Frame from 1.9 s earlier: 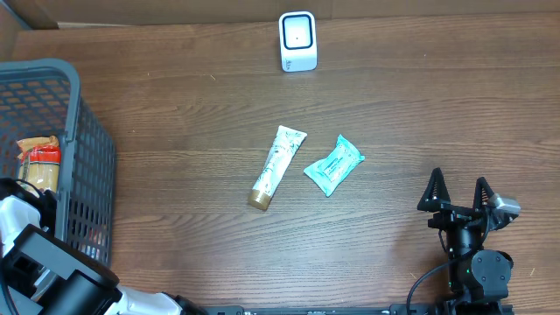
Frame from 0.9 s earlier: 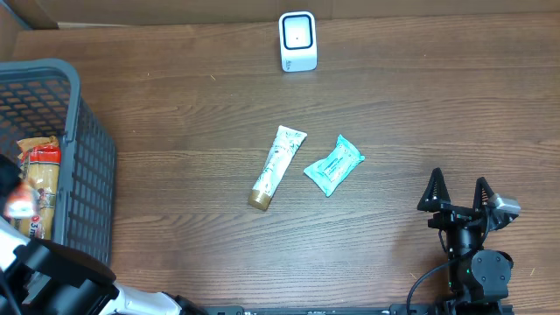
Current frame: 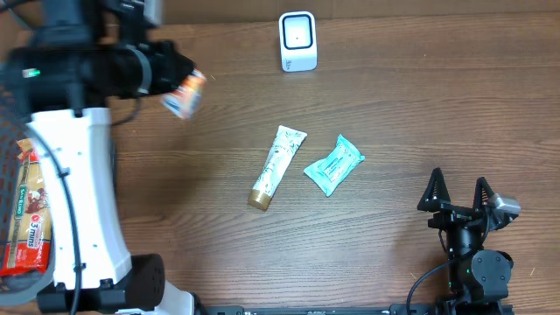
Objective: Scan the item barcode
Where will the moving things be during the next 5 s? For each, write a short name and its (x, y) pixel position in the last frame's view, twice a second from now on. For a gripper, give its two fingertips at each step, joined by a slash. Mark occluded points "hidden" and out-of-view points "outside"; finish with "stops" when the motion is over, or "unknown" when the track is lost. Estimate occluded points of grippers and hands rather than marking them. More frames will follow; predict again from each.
small orange and white packet: (184, 94) (237, 162) (240, 172) (242, 183) stops
robot's left gripper: (189, 70)/(189, 70) (242, 141)/(242, 141) (219, 171)/(258, 165) (197, 94)/(245, 86) outside/(24, 72) outside/(1, 153) outside/(38, 168) (19, 200)/(61, 181) (12, 204)/(55, 187) (36, 197)/(45, 194) (50, 196)/(52, 195)

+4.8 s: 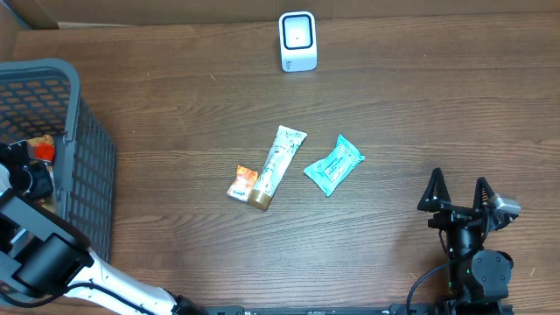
red and tan spaghetti pack: (34, 204) (26, 184) (12, 166) (96, 131) (186, 116) (216, 160) (215, 175) stops
robot's left gripper: (44, 195)/(46, 194) (43, 188)/(44, 187) outside (30, 46)/(30, 46) (186, 109)/(187, 109) (214, 149)/(214, 149) (193, 162)/(226, 160) (177, 122)/(223, 117) (102, 128)/(158, 109) (97, 135)/(153, 118) (98, 135)/(153, 118)

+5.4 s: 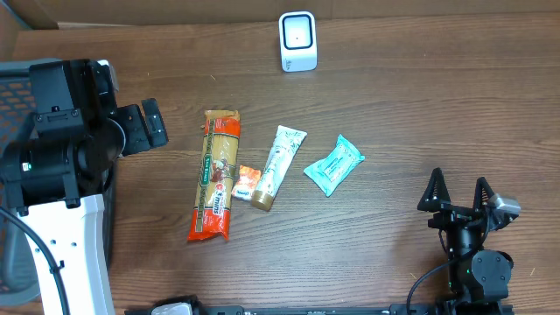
robot's right gripper: (435, 171)/(480, 180) (436, 171)/(480, 180) (435, 171)/(480, 180) (436, 171)/(480, 180) (435, 171)/(480, 180) (417, 175)/(461, 176) (409, 178)/(452, 174) (396, 170)/(439, 163) (369, 170)/(403, 165) (353, 169)/(377, 173) (356, 138)/(388, 150)

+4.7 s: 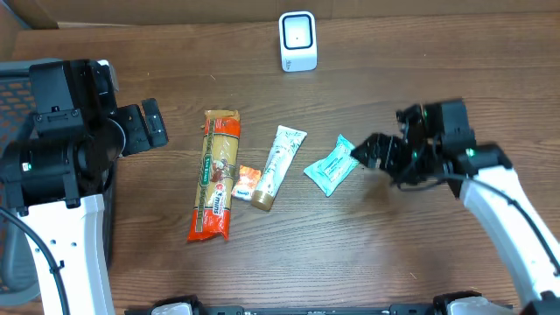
teal wipes packet: (334, 165) (334, 165) (334, 165) (334, 165) (334, 165) (334, 165) (338, 167) (320, 154) (318, 155) (327, 167) (335, 178)
robot's right gripper: (353, 158)/(383, 167) (351, 148)/(381, 159) (346, 146)/(372, 137) (342, 153)/(362, 142) (340, 140)/(372, 142) (327, 161)/(361, 173) (342, 168)/(347, 170) (315, 160)/(320, 160) (322, 146)/(325, 147) (326, 165)/(329, 165) (333, 180)/(341, 180)

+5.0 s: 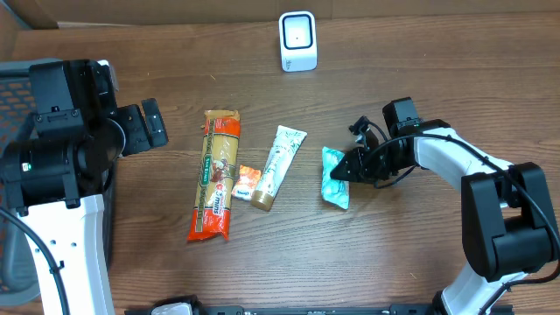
robot's right gripper: (333, 180)/(341, 180) (348, 159)/(365, 158) (314, 179)/(335, 168) (301, 185)/(320, 168) (302, 199)/(326, 178) (313, 200)/(331, 186) (325, 193)/(325, 193) (330, 185)/(344, 176) (325, 182)/(348, 171) (326, 185)/(347, 172) (341, 180)/(347, 176)

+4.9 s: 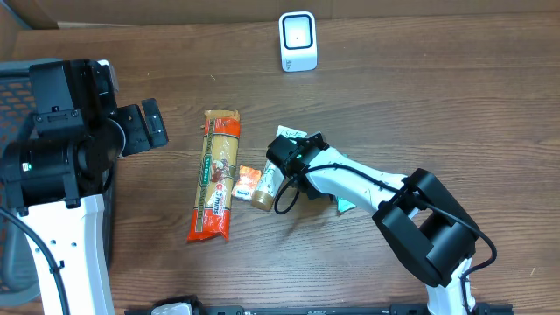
teal wipes packet: (342, 183) (334, 176) (327, 170) (325, 178) (326, 196) (328, 199) (337, 196) (339, 195) (338, 194) (337, 193) (334, 188)
robot's right gripper: (335, 183)/(349, 175) (345, 179)/(346, 178) (320, 174)/(322, 174) (325, 179)/(326, 179) (322, 190)/(322, 191) (324, 191)/(324, 191) (336, 188)/(344, 195) (367, 169)/(375, 173) (339, 182)/(339, 182) (337, 186)/(342, 186) (332, 175)/(355, 168)

